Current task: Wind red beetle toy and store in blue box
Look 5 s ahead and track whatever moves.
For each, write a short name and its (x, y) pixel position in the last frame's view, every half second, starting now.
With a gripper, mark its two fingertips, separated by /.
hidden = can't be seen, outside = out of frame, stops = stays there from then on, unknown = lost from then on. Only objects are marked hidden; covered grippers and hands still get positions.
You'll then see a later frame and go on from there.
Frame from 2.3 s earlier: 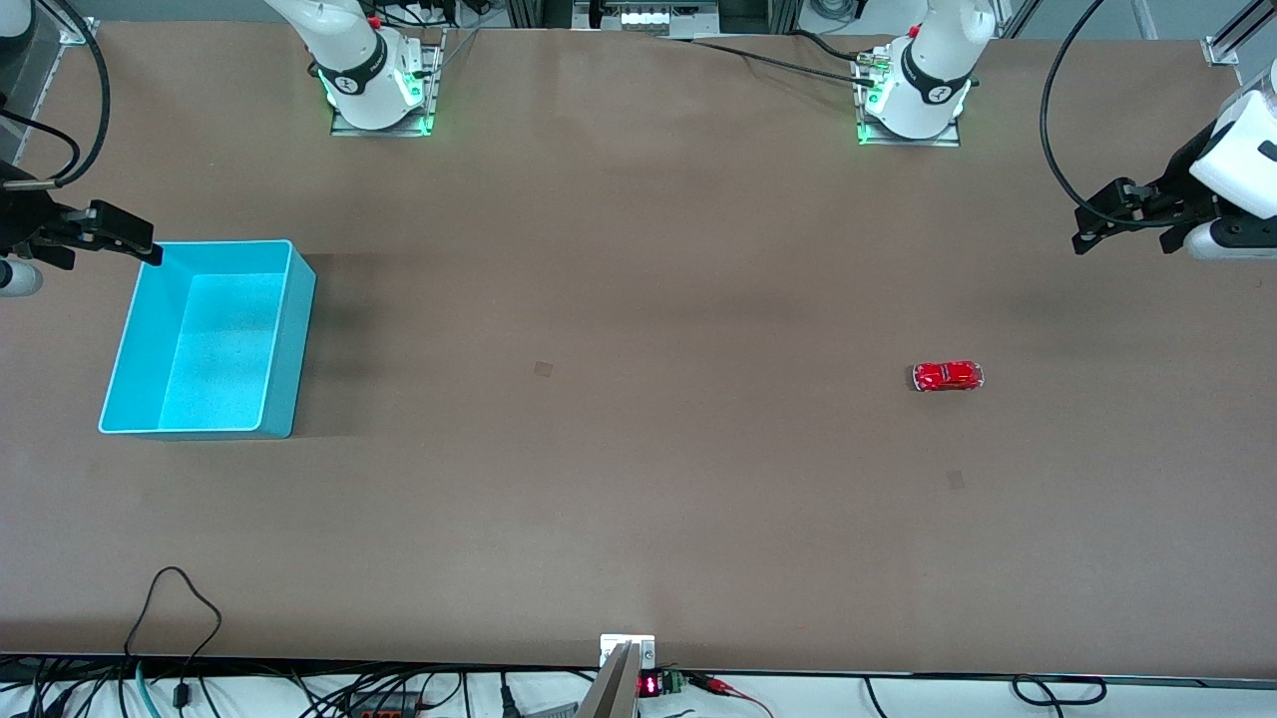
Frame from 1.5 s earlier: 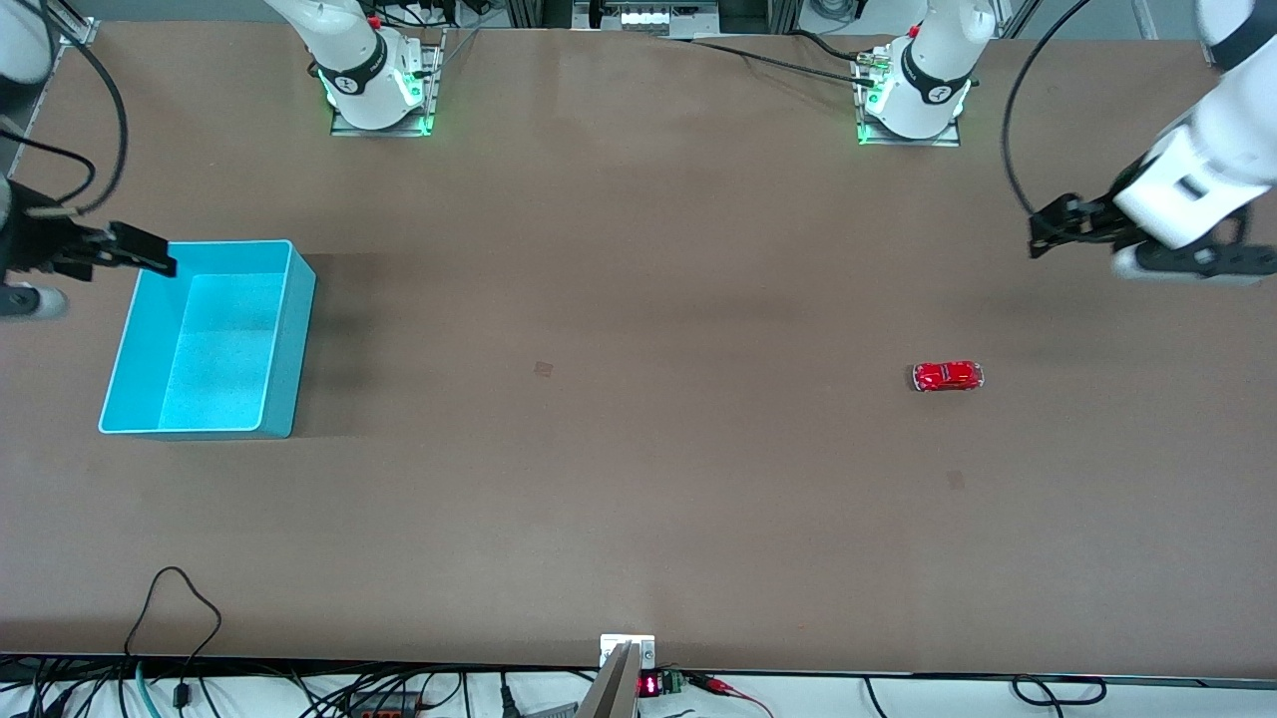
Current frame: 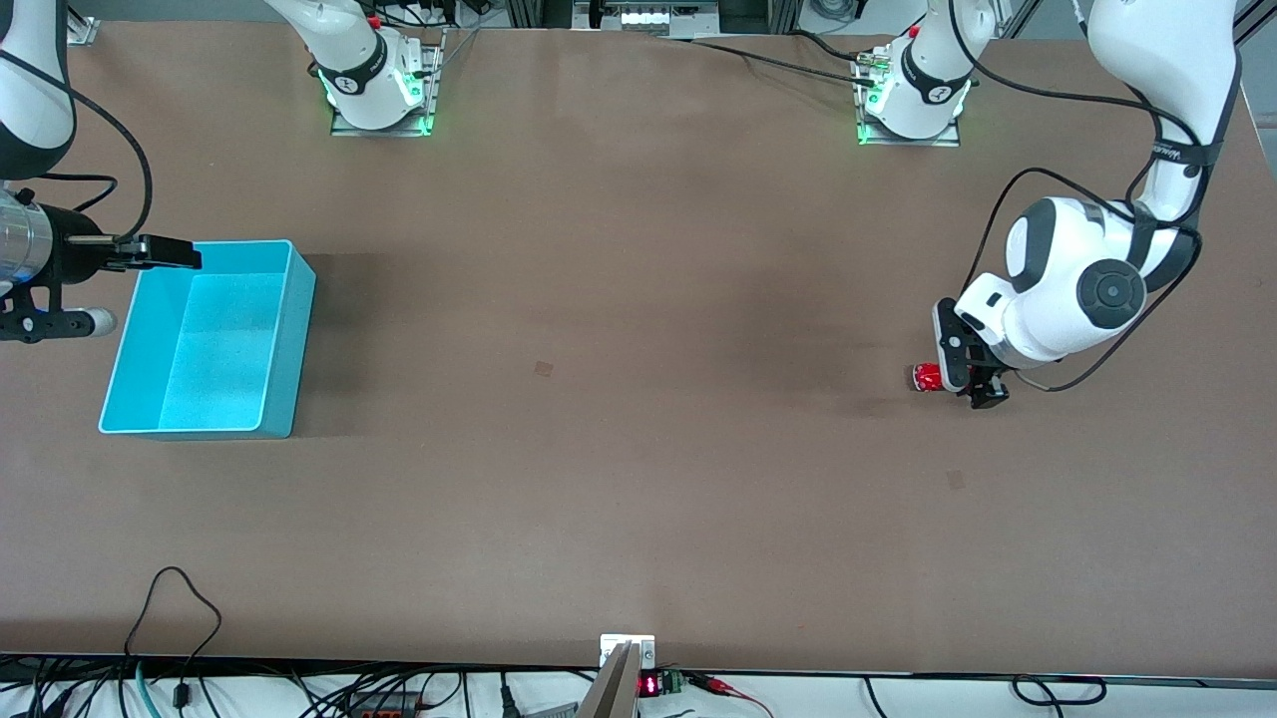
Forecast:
red beetle toy car: (946, 375) (946, 375) (946, 375) (946, 375) (946, 378) (946, 379) (948, 379) (959, 379) (1016, 371) (1004, 371) (873, 371)
robot's left gripper: (952, 338)/(961, 391) (952, 342)/(959, 392) (955, 347)/(964, 396) (953, 355)/(960, 396) (951, 364)/(956, 390) (951, 366)/(955, 389) (951, 366)/(955, 389) (966, 365)/(970, 387) (1021, 361)/(1024, 383) (1023, 339)/(1025, 385) (1017, 330)/(1014, 383)

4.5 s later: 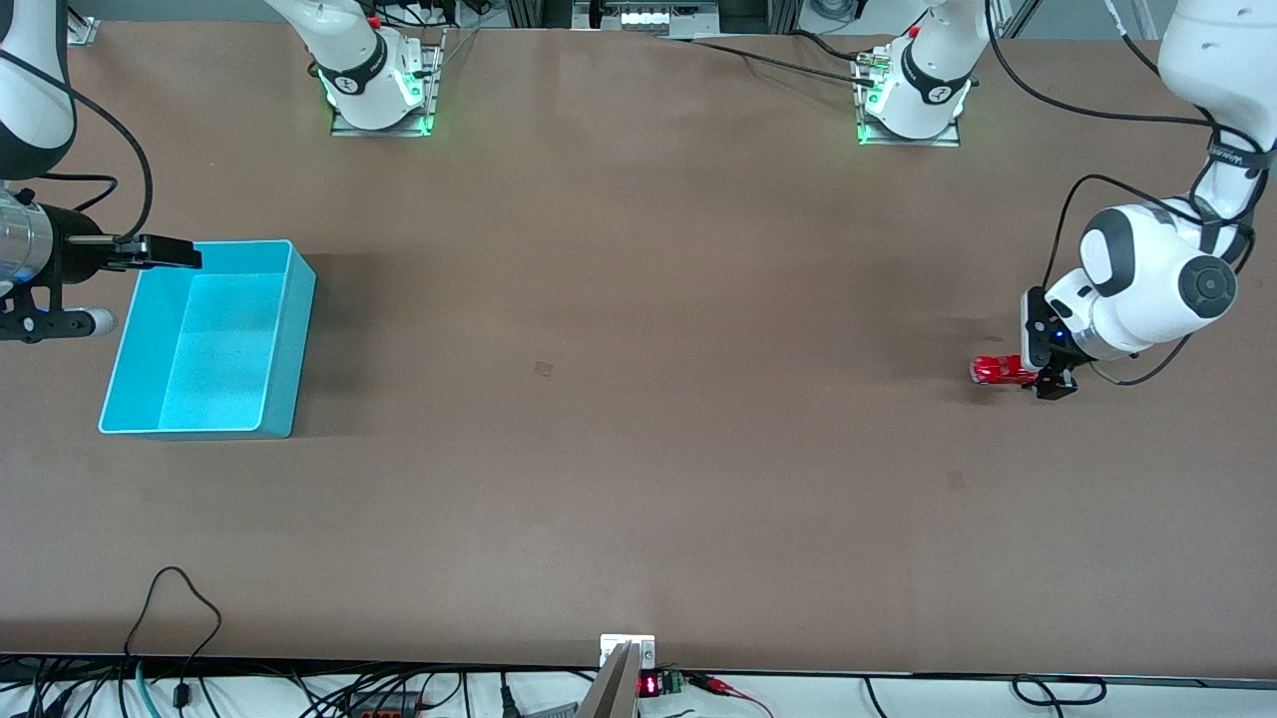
red beetle toy car: (1004, 371) (870, 371) (652, 370) (460, 369) (356, 368) (339, 367) stops
robot's left gripper: (1024, 339)/(1025, 385) (1016, 330)/(1013, 383) (962, 336)/(970, 392) (949, 357)/(992, 408) (982, 370)/(1043, 395) (1044, 343)/(1114, 351) (1070, 300)/(1144, 304) (1093, 286)/(1169, 287) (1102, 277)/(1180, 277) (1092, 274)/(1170, 276) (1074, 272)/(1152, 275)
robot's right gripper: (126, 263)/(195, 260) (126, 263)/(195, 260) (126, 263)/(195, 260) (126, 263)/(195, 260) (129, 263)/(198, 261) (171, 287)/(234, 283) (242, 315)/(299, 296) (307, 335)/(342, 290) (333, 357)/(343, 307) (334, 370)/(339, 321) (339, 374)/(343, 334)

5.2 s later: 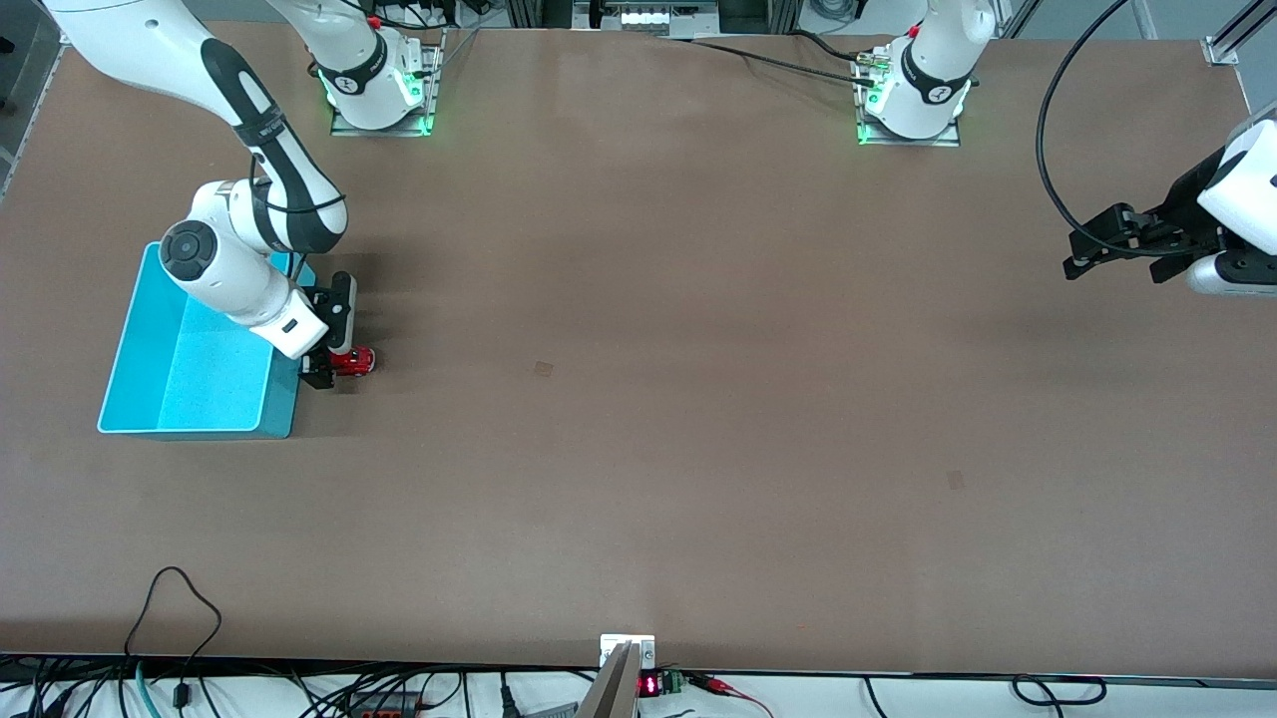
red beetle toy car: (341, 361) (339, 361) (339, 361) (338, 364) (335, 369) (313, 361) (272, 341) (231, 322) (234, 315) (244, 310) (245, 309)
robot's left gripper: (1071, 271)/(1149, 275) (1077, 269)/(1155, 271) (1074, 270)/(1152, 272) (1069, 275)/(1146, 277) (1079, 259)/(1157, 260) (1083, 258)/(1161, 259) (1105, 260)/(1182, 257) (1104, 265)/(1181, 262) (1094, 269)/(1171, 268) (1080, 265)/(1160, 268) (1103, 275)/(1180, 274)
robot's right gripper: (340, 371)/(344, 341) (335, 372)/(339, 340) (332, 375)/(337, 341) (335, 372)/(338, 350) (334, 382)/(345, 359) (267, 372)/(291, 355) (184, 342)/(210, 339) (206, 324)/(229, 325) (227, 316)/(250, 317) (176, 325)/(230, 325) (95, 318)/(165, 315)

